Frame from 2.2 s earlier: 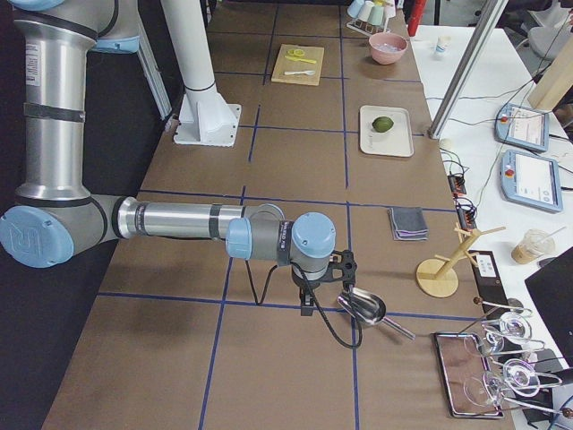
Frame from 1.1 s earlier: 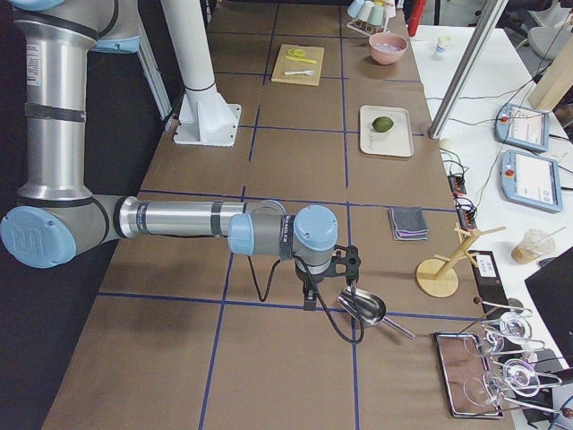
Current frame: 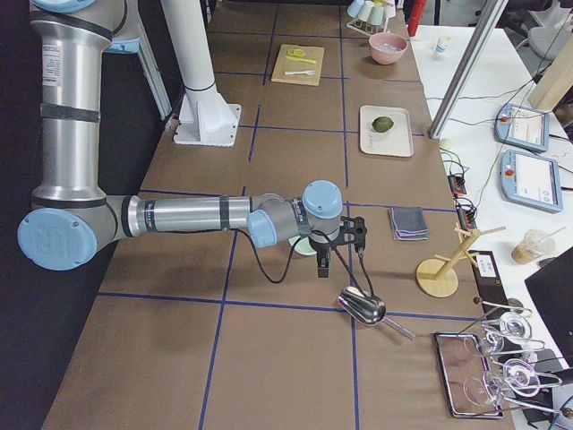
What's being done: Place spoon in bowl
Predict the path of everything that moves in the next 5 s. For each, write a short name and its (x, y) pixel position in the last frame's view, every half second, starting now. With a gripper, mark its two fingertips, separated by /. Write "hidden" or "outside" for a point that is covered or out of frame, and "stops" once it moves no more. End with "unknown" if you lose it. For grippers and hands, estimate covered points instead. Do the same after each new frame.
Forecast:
light green bowl: (309, 241) (309, 241) (309, 241) hidden hidden hidden hidden (320, 116) (314, 114) (310, 115) (309, 117)
robot's right gripper: (324, 243)/(323, 271) (321, 237)/(319, 263) (314, 234)/(313, 259) (311, 241)/(310, 264) (309, 252)/(309, 255) (310, 230)/(310, 232) (326, 175)/(325, 177) (317, 128)/(317, 129) (307, 120)/(307, 121) (306, 125)/(306, 126) (306, 128)/(306, 129)

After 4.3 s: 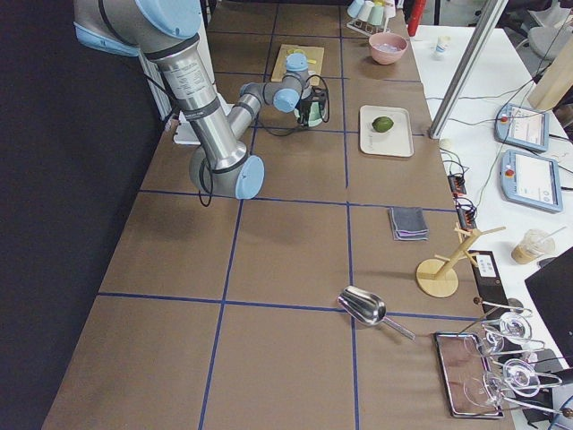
robot's left gripper: outside outside outside outside (324, 1)/(323, 7) (314, 19)/(315, 27) (304, 48)/(305, 57) (302, 59)/(304, 69) (303, 64)/(305, 72) stops
robot's right gripper: (306, 124)/(306, 125) (306, 128)/(306, 128) (307, 126)/(306, 131) (312, 115)/(307, 129) (320, 113)/(315, 128) (330, 121)/(328, 137) (336, 139)/(339, 158) (339, 149)/(343, 169) stops

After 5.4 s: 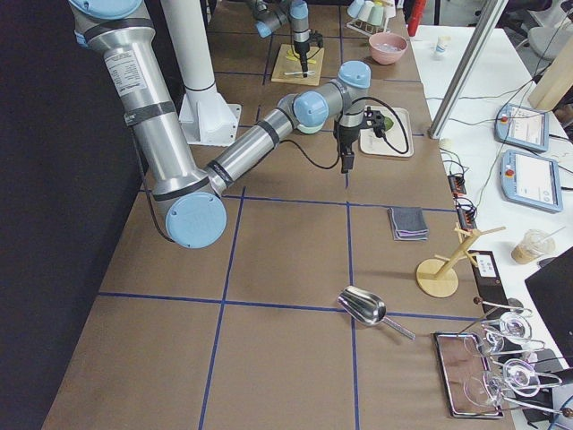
white plastic spoon: (301, 73) (301, 73) (301, 73) (301, 73) (301, 73) (300, 71) (297, 66) (294, 61) (293, 58) hidden hidden
robot's left gripper: (303, 68)/(305, 76) (301, 69)/(302, 77) (299, 68)/(300, 76) (299, 68)/(300, 75) (298, 69)/(298, 75) (297, 69)/(298, 74) (298, 71)/(298, 73) (294, 65)/(294, 66) (291, 59)/(291, 60) (293, 89)/(294, 90) (299, 107)/(300, 109)

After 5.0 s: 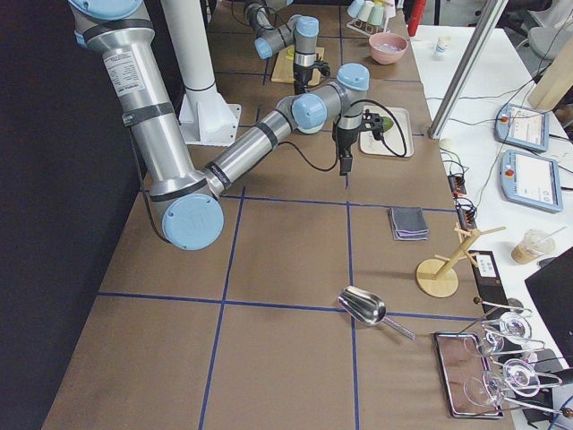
robot's left gripper: (299, 108)/(300, 109) (299, 110)/(301, 112) (300, 100)/(306, 109) (306, 73)/(310, 83) (322, 43)/(323, 52) (329, 12)/(328, 20) outside outside stops
robot's right gripper: (339, 154)/(343, 174) (339, 154)/(343, 174) (338, 177)/(344, 199) (330, 212)/(337, 237) (321, 258)/(329, 287) (320, 267)/(326, 298) (319, 268)/(324, 299) stops

